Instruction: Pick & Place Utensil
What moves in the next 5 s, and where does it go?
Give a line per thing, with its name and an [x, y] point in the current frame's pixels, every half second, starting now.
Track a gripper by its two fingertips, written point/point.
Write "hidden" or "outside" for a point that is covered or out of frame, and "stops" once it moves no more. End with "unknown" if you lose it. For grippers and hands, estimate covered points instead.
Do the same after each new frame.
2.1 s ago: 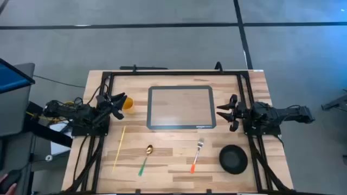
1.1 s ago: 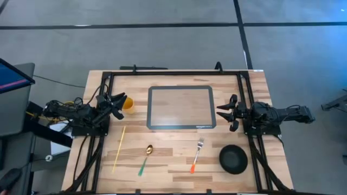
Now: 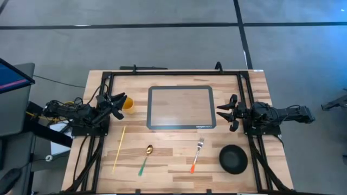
robot's left gripper: [125, 94]/[127, 96] [125, 94]/[127, 96] [125, 94]/[127, 96] [125, 93]/[127, 96] [125, 93]/[127, 96] [127, 95]/[128, 98] [129, 102]/[129, 106] [154, 115]/[154, 119] stops
robot's right gripper: [217, 112]/[217, 107] [217, 112]/[217, 107] [217, 112]/[217, 107] [218, 111]/[218, 107] [222, 98]/[223, 94] [226, 103]/[226, 98] [214, 111]/[213, 106] [213, 122]/[213, 118] [223, 143]/[223, 139] [229, 148]/[229, 144] [231, 148]/[231, 148]

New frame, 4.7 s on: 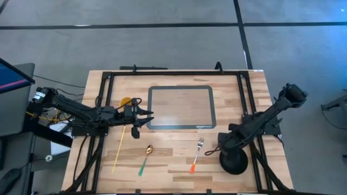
black bowl: [233, 159] [223, 160] [207, 143] [191, 126] [184, 117] [183, 114] [181, 111] [179, 110] stops
robot's left gripper: [154, 113]/[154, 117] [153, 113]/[154, 117] [153, 113]/[154, 117] [153, 113]/[154, 117] [153, 113]/[154, 117] [153, 113]/[154, 117] [153, 113]/[154, 117] [153, 113]/[154, 117] [153, 113]/[154, 117] [153, 111]/[154, 115] [169, 113]/[170, 116]
robot's right gripper: [230, 148]/[230, 144] [225, 147]/[225, 146] [207, 134]/[207, 134] [194, 116]/[194, 115] [189, 107]/[189, 107] [188, 106]/[189, 105] [188, 108]/[189, 106] [186, 109]/[188, 105] [183, 106]/[185, 101] [185, 106]/[186, 102] [189, 93]/[189, 90]

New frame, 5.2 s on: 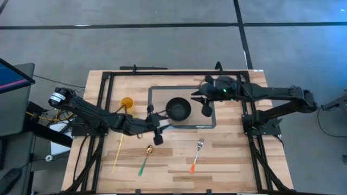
green-handled spoon: [146, 159] [146, 159] [146, 159] [147, 157] [150, 148] [154, 139] [161, 122] [162, 115] [162, 115] [163, 114] [164, 113]
robot's left gripper: [170, 119]/[172, 124] [166, 138]/[168, 145] [151, 155]/[154, 161] [144, 157]/[147, 162] [147, 155]/[147, 156] [153, 145]/[153, 145] [164, 121]/[164, 121] [164, 114]/[164, 114] stops
robot's right gripper: [191, 98]/[192, 95] [188, 96]/[189, 92] [188, 93]/[188, 90] [188, 92]/[188, 88] [188, 93]/[188, 89] [188, 94]/[188, 90] [190, 100]/[190, 97] [183, 108]/[183, 105] [171, 119]/[170, 112] [168, 112]/[167, 109] [169, 111]/[169, 110]

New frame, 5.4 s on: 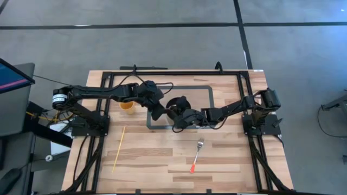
green-handled spoon: [164, 112] [165, 110] [165, 109] [165, 109] [166, 109] [167, 108] [168, 106] [168, 106] [168, 105] [169, 105] [166, 111]
robot's right gripper: [171, 108]/[171, 108] [176, 105]/[175, 105] [177, 104]/[177, 103] [177, 104]/[177, 103] [177, 104]/[177, 103] [177, 103]/[177, 103] [177, 104]/[177, 103] [177, 104]/[177, 103] [177, 105]/[177, 103] [176, 106]/[176, 104] [186, 106]/[186, 106]

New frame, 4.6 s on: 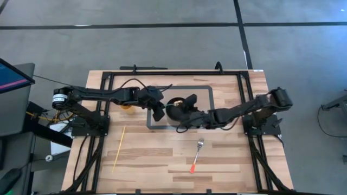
green-handled spoon: [169, 105] [165, 112] [166, 112] [168, 112] [169, 112] [171, 111] [174, 111] stops
orange-handled fork: [197, 155] [197, 155] [197, 155] [197, 155] [197, 155] [197, 155] [197, 155] [198, 155] [198, 155] [196, 152] [193, 141]
robot's left gripper: [164, 106]/[165, 108] [165, 112]/[165, 112] [167, 108]/[167, 109] [167, 108]/[167, 108] [167, 106]/[168, 107] [173, 100]/[174, 103] [173, 100]/[174, 103] [171, 98]/[171, 101] stops
robot's right gripper: [178, 106]/[178, 104] [186, 106]/[186, 106] [186, 106]/[186, 106] [186, 106]/[186, 106] [186, 106]/[186, 106] [186, 109]/[186, 109] [190, 141]/[189, 138] [200, 164]/[197, 159] [197, 160]/[195, 158] [194, 156]/[194, 156] [191, 143]/[191, 143]

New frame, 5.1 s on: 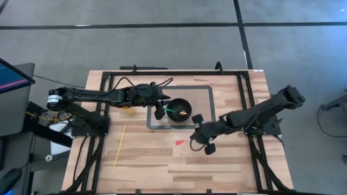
orange-handled fork: [193, 139] [183, 120] [172, 111] [174, 112] stops
robot's left gripper: [170, 98]/[171, 101] [159, 92]/[160, 95] [156, 94]/[157, 97] [156, 94]/[157, 97] [156, 94]/[157, 97] [156, 94]/[157, 97] [156, 94]/[157, 97] [153, 98]/[154, 101] [144, 99]/[145, 102] [131, 102]/[133, 104] [130, 101]/[134, 106]
robot's right gripper: [191, 138]/[191, 138] [180, 121]/[180, 121] [170, 113]/[170, 113] [171, 114]/[171, 114] [172, 114]/[172, 114] [173, 116]/[173, 114] [175, 115]/[175, 113] [187, 108]/[187, 106] [195, 103]/[195, 102] [196, 97]/[196, 96] [196, 96]/[196, 94]

